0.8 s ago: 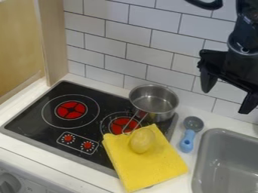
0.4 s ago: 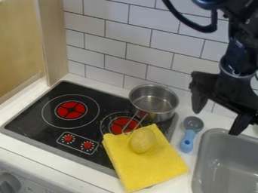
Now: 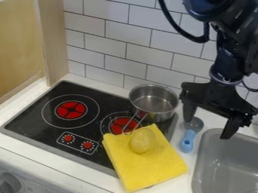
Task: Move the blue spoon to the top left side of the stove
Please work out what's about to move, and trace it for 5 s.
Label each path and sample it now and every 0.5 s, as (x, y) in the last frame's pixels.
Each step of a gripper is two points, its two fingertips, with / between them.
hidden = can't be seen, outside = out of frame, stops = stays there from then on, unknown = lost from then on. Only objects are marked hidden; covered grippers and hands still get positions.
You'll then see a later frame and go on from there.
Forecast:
blue spoon with grey bowl: (191, 133) (191, 133) (191, 133) (191, 133) (189, 133) (194, 123) (201, 92) (150, 66) (99, 62) (66, 66) (55, 78)
black robot gripper: (187, 122)/(224, 139) (183, 131)/(219, 147) (173, 137)/(207, 151) (170, 139)/(198, 150) (178, 141)/(195, 147) (183, 131)/(200, 138) (188, 100)/(208, 106) (138, 74)/(156, 79) (88, 70)/(104, 75) (54, 75)/(70, 79) (44, 86)/(59, 89)

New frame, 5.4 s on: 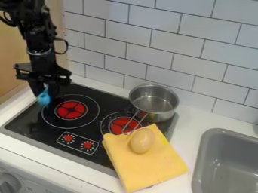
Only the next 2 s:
black robot gripper: (37, 96)/(53, 99) (38, 93)/(58, 96) (34, 87)/(62, 91) (30, 75)/(60, 79) (26, 65)/(58, 70)

